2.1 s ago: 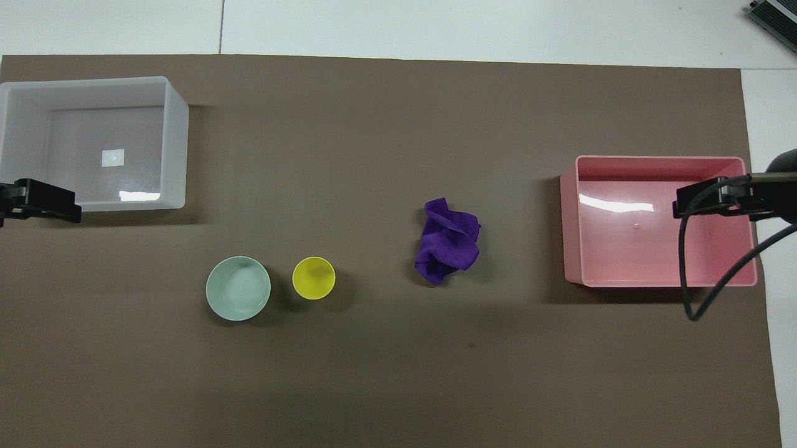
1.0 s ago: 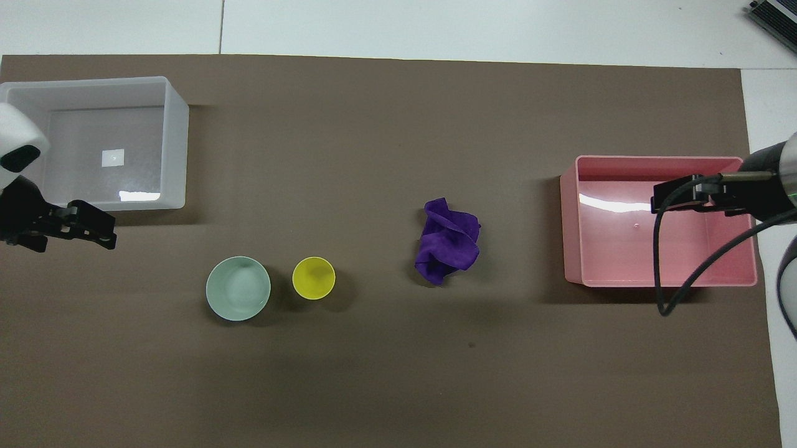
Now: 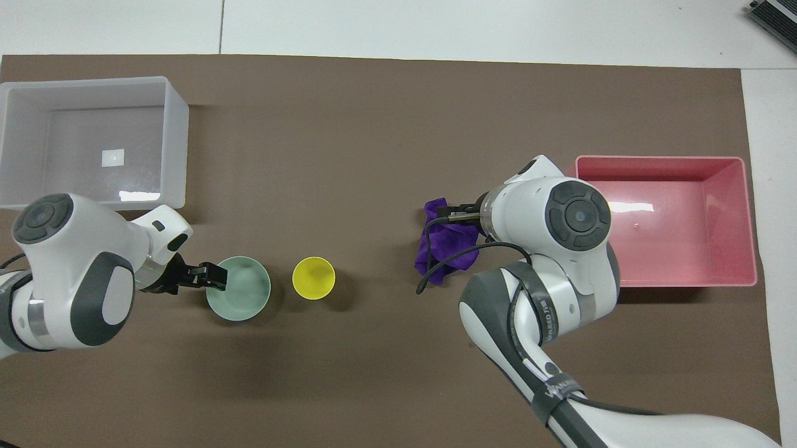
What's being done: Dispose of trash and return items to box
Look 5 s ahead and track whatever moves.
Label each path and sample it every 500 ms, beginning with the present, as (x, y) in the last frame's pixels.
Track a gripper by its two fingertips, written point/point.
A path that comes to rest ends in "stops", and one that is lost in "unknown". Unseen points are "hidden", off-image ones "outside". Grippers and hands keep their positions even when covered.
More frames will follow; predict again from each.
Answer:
pale green bowl: (238, 289) (237, 290) (227, 291) (129, 236) (61, 148) (88, 139) (102, 143) (109, 147) stops
purple cloth: (447, 241) (448, 241) (452, 244) (504, 226) (624, 222) (673, 217) (662, 216) (638, 220) (630, 223) stops
robot's left gripper: (221, 283)/(177, 287) (222, 294)/(197, 296) (204, 294)/(202, 294) (102, 248)/(100, 248) (23, 161)/(21, 162) (70, 145)/(68, 146) (72, 154)/(70, 155) (90, 153)/(79, 158) (88, 127)/(45, 145) (173, 172)/(119, 180) (287, 259)/(238, 257)
robot's right gripper: (496, 213)/(450, 214) (476, 225)/(440, 227) (461, 230)/(459, 231) (514, 207)/(512, 207) (646, 201)/(644, 201) (716, 195)/(714, 195) (682, 198)/(681, 198) (670, 203)/(651, 202) (689, 196)/(640, 191) (684, 211)/(626, 201) (752, 221)/(682, 210)

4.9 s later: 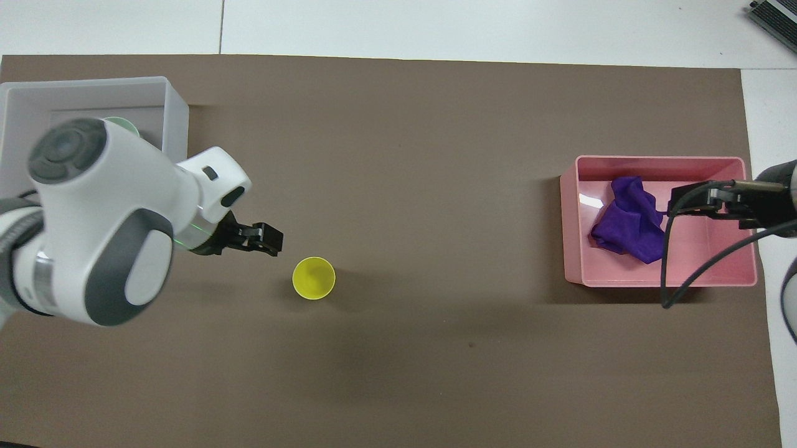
yellow cup: (314, 277) (314, 277) (313, 283) (245, 224) (114, 160) (71, 133) (93, 141) (103, 146) stops
robot's left gripper: (271, 247)/(220, 246) (316, 282)/(273, 279) (301, 282)/(298, 282) (258, 245)/(256, 246) (78, 162)/(76, 163) (63, 122)/(62, 123) (79, 143)/(77, 144) (91, 153)/(85, 155) (90, 133)/(46, 147) (47, 161)/outside (71, 206)/(1, 212)
robot's right gripper: (740, 220)/(672, 209) outside/(729, 214) outside/(727, 218) (796, 216)/(722, 207) (794, 215)/(721, 209) (793, 215)/(720, 209) (793, 215)/(719, 209) (793, 215)/(719, 209) (793, 215)/(719, 209) (791, 216)/(718, 210) (783, 226)/(712, 220)

